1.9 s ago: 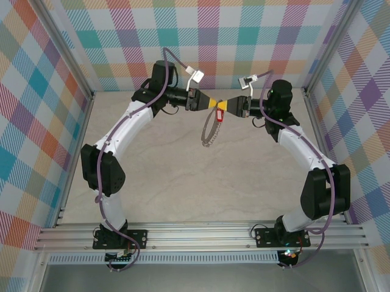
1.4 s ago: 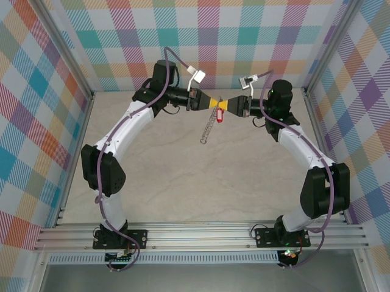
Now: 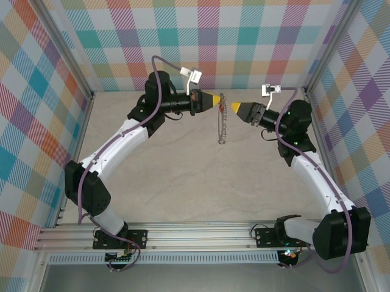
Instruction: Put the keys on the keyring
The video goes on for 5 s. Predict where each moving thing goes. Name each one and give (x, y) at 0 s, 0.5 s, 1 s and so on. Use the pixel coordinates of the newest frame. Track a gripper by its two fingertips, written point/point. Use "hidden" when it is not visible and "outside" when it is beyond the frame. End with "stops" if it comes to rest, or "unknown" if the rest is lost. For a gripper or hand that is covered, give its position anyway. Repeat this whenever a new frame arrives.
large metal keyring: (222, 119) (223, 121) (224, 123) (218, 122) (222, 124) (217, 123) (211, 119) (214, 119) (216, 119) (213, 118) (216, 118)
key with red tag: (222, 106) (223, 108) (224, 111) (224, 111) (222, 111) (221, 110) (216, 110) (218, 109) (220, 107) (214, 111) (218, 110)
robot's right gripper: (232, 105)/(235, 104) (229, 103)/(231, 103) (228, 104)/(229, 104) (228, 104)/(228, 104) (225, 105)/(225, 105) (222, 107)/(222, 107) (218, 113)/(220, 115) (234, 110)/(235, 110) (229, 99)/(229, 99) (218, 112)/(219, 112) (233, 102)/(235, 103)

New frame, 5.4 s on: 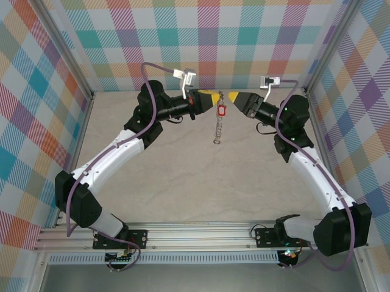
robot's left gripper: (219, 96)/(219, 96) (219, 96)/(219, 96) (219, 96)/(219, 96) (216, 95)/(219, 97) (205, 71)/(211, 77) (211, 83)/(213, 86) (213, 88)/(215, 90) (214, 92)/(215, 93) (214, 94)/(215, 95) (215, 96)/(216, 97) (216, 96)/(217, 98)
robot's right gripper: (229, 95)/(230, 95) (223, 96)/(224, 96) (221, 98)/(221, 98) (221, 98)/(221, 98) (221, 94)/(221, 94) stops

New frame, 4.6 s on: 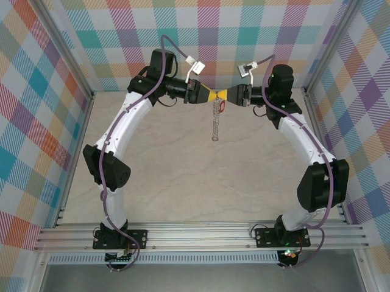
robot's left gripper: (215, 96)/(216, 97) (217, 96)/(218, 99) (217, 96)/(218, 98) (217, 96)/(218, 98) (219, 98)/(220, 101) (219, 100)/(219, 100) (221, 102)/(221, 102) (217, 90)/(217, 90) (218, 93)/(218, 93) (220, 94)/(220, 94) (222, 94)/(222, 94)
robot's right gripper: (219, 94)/(219, 94) (219, 95)/(219, 95) (220, 95)/(220, 95) (221, 94)/(221, 94) (221, 95)/(221, 95) (221, 95)/(221, 95) (223, 97)/(224, 98) (227, 103)/(228, 103) (231, 102)/(231, 101) (229, 102)/(229, 101) (226, 103)/(226, 102)

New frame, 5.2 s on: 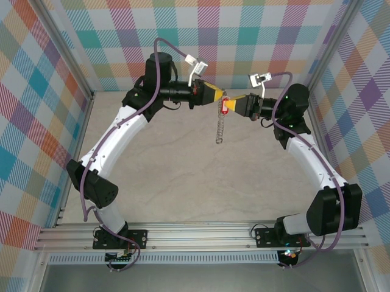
large metal keyring: (221, 118) (215, 113) (212, 114) (216, 115) (221, 116) (220, 117) (221, 119) (222, 119) stops
robot's right gripper: (226, 103)/(226, 103) (227, 108)/(227, 108) (221, 108)/(221, 108) (220, 110)/(220, 110) (235, 116)/(236, 115) (238, 93)/(239, 92) (229, 94)/(229, 94) (228, 94)/(228, 94) (232, 93)/(233, 92) (226, 94)/(227, 93) (226, 94)/(226, 94)

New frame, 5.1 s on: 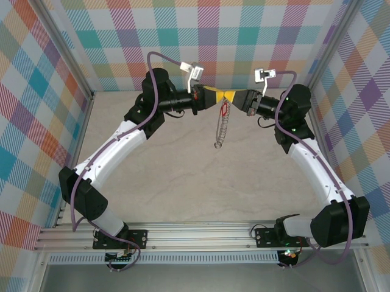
key with red tag: (224, 108) (229, 109) (227, 111) (227, 112) (227, 112) (227, 112) (227, 112) (228, 113) stops
robot's left gripper: (223, 94)/(223, 94) (219, 91)/(224, 96) (214, 86)/(218, 93) (219, 95)/(221, 99) (222, 97)/(223, 100) (223, 99)/(224, 101) (225, 100)/(226, 101) (225, 101)/(226, 102) stops
robot's right gripper: (226, 94)/(226, 94) (230, 96)/(230, 96) (228, 99)/(228, 99) stops

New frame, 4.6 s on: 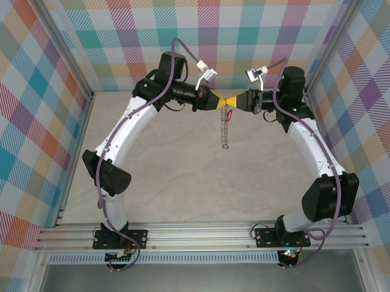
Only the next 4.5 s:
large metal keyring: (225, 125) (224, 125) (227, 124) (231, 124) (233, 123) (228, 120) (226, 120) (229, 120) (227, 119) (223, 119)
robot's left gripper: (226, 104)/(226, 104) (227, 104)/(227, 105) (228, 104)/(228, 104) (228, 105)/(228, 105) (229, 98)/(229, 98) stops
robot's right gripper: (227, 101)/(227, 101) (228, 101)/(228, 101) (229, 101)/(229, 101) (230, 95)/(230, 95) (249, 90)/(252, 90) (237, 104)/(238, 103) (234, 111)/(235, 109) (243, 108)/(245, 106) (237, 112)/(237, 109) (231, 112)/(231, 111)

